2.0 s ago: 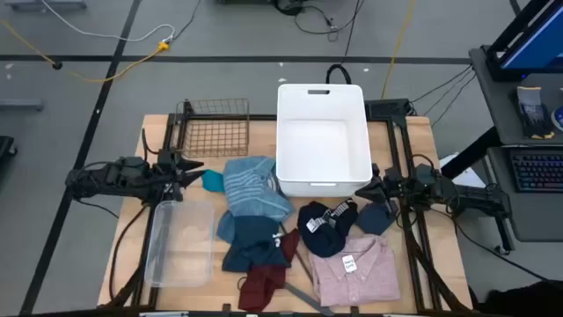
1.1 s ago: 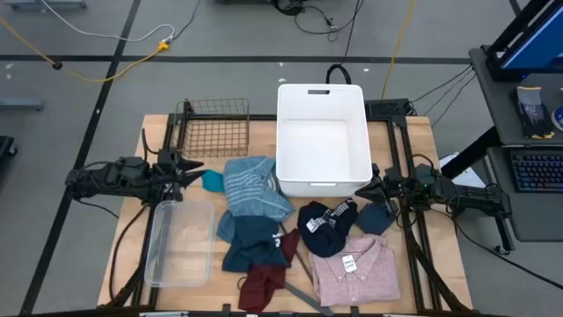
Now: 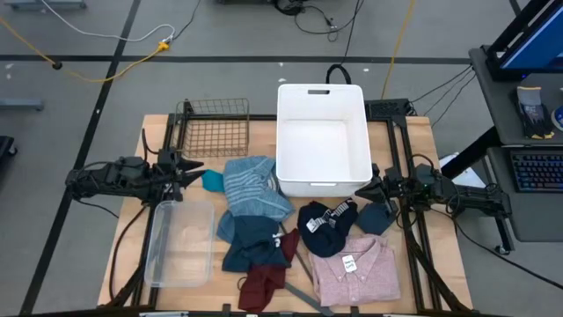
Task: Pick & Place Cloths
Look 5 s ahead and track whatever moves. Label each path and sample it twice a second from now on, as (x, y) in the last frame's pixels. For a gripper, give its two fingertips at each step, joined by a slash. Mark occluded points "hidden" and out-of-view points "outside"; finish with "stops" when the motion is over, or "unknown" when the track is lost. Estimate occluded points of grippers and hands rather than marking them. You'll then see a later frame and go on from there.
robot's right gripper: (352, 197)/(352, 197) (353, 197)/(353, 197) (352, 195)/(352, 195) (352, 195)/(352, 195) (352, 194)/(352, 193) (352, 194)/(352, 194) (363, 194)/(363, 194) (381, 208)/(381, 208) (374, 242)/(374, 242) (374, 260)/(374, 260) (373, 270)/(373, 269)

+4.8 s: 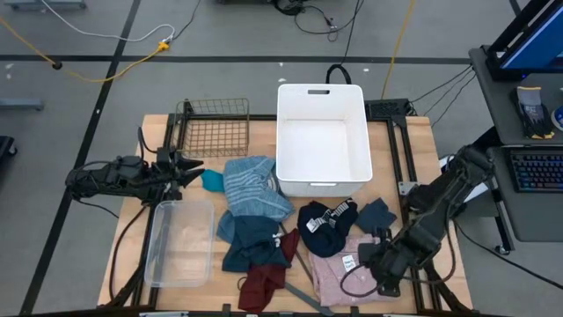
pink folded shirt: (355, 270) (355, 270) (355, 270) (355, 270) (355, 270) (355, 271) (358, 275) (365, 282) (362, 286) (355, 270) (345, 241)
robot's right gripper: (373, 269)/(373, 269) (375, 269)/(375, 263) (374, 277)/(371, 258) (371, 277)/(368, 259) (364, 270)/(360, 254) (366, 262)/(362, 251) (366, 256)/(366, 255) (370, 275)/(370, 275) (372, 280)/(371, 279) (370, 292)/(370, 291) (369, 260)/(367, 260)

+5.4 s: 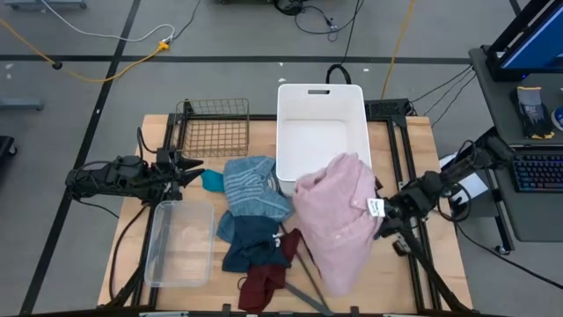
pink folded shirt: (337, 217) (324, 145) (332, 100) (330, 103) (326, 115) (322, 128) (318, 143) (317, 150) stops
robot's right gripper: (367, 227)/(366, 226) (325, 161)/(325, 160) (336, 113)/(337, 112) (325, 111)/(326, 110) (324, 112)/(325, 112) (318, 124)/(318, 124) (316, 140)/(317, 140) (316, 147)/(318, 145) (313, 148)/(320, 144) (318, 134)/(320, 133) (331, 170)/(331, 170)

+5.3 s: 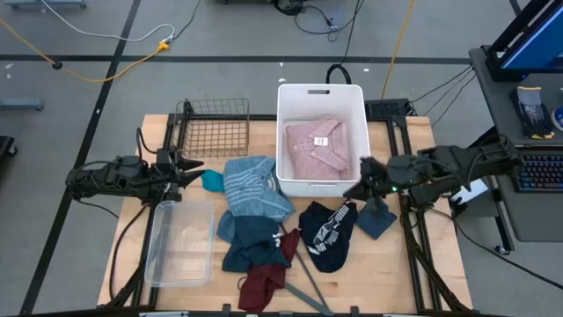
slate blue folded sock: (376, 218) (376, 218) (376, 218) (376, 218) (376, 218) (376, 218) (375, 218) (375, 218) (373, 222) (365, 238) (349, 239)
robot's left gripper: (205, 164)/(205, 171) (205, 164)/(205, 171) (204, 162)/(204, 170) (204, 162)/(204, 169) (204, 162)/(204, 169) (204, 162)/(204, 169) (203, 161)/(204, 169) (203, 161)/(204, 168) (203, 161)/(204, 169) (199, 155)/(198, 162) (195, 151)/(193, 158)
robot's right gripper: (345, 196)/(345, 196) (376, 219)/(376, 219) (396, 232)/(396, 232) (390, 230)/(393, 227) (388, 226)/(397, 221) (384, 226)/(393, 221) (382, 226)/(391, 222) (382, 226)/(390, 224) (383, 229)/(384, 229) (377, 245)/(377, 245) (352, 245)/(352, 245)

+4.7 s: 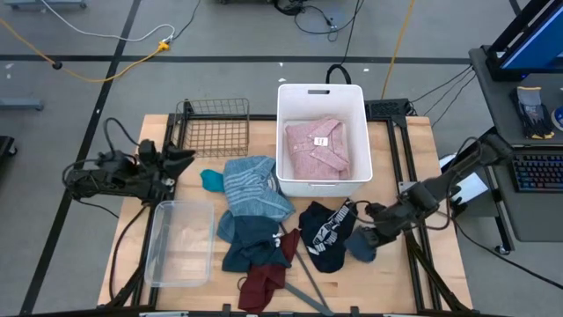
slate blue folded sock: (362, 244) (344, 228) (332, 203) (313, 201) (291, 193) (279, 179) (279, 165) (278, 157) (270, 171) (274, 166) (272, 173)
robot's left gripper: (196, 152)/(194, 158) (193, 149)/(191, 156) (210, 149)/(207, 155) (223, 154)/(217, 160) (249, 157)/(245, 166) (267, 160)/(257, 179) (279, 162)/(271, 182) (282, 156)/(277, 176) (265, 144)/(264, 168) (267, 156)/(264, 179) (272, 148)/(274, 169)
robot's right gripper: (371, 248)/(371, 248) (338, 238)/(338, 238) (337, 208)/(337, 208) (319, 199)/(319, 199) (284, 181)/(284, 181) (280, 168)/(280, 167) (280, 153)/(280, 153) (272, 158)/(272, 158) (275, 164)/(275, 164) (274, 161)/(274, 160) (270, 169)/(270, 169)

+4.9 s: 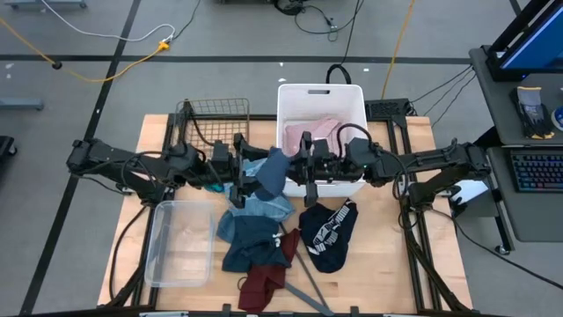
slate blue folded sock: (272, 173) (271, 169) (247, 178) (210, 211) (195, 228) (191, 231) (187, 235) (188, 240) (188, 244) stops
robot's left gripper: (274, 151)/(274, 173) (272, 155)/(273, 159) (247, 170)/(247, 170) (218, 207)/(217, 207) (196, 234)/(196, 234) (189, 229)/(190, 230) (185, 235)/(185, 235) (186, 239)/(187, 242) (181, 238)/(187, 249) (185, 237)/(192, 249) (212, 175)/(221, 187)
robot's right gripper: (271, 167)/(271, 166) (270, 169)/(270, 169) (274, 193)/(273, 186) (280, 192)/(279, 185) (288, 189)/(286, 182) (288, 189)/(286, 183) (288, 189)/(286, 183) (287, 189)/(286, 183) (288, 190)/(286, 183) (298, 192)/(296, 186) (317, 189)/(316, 182)

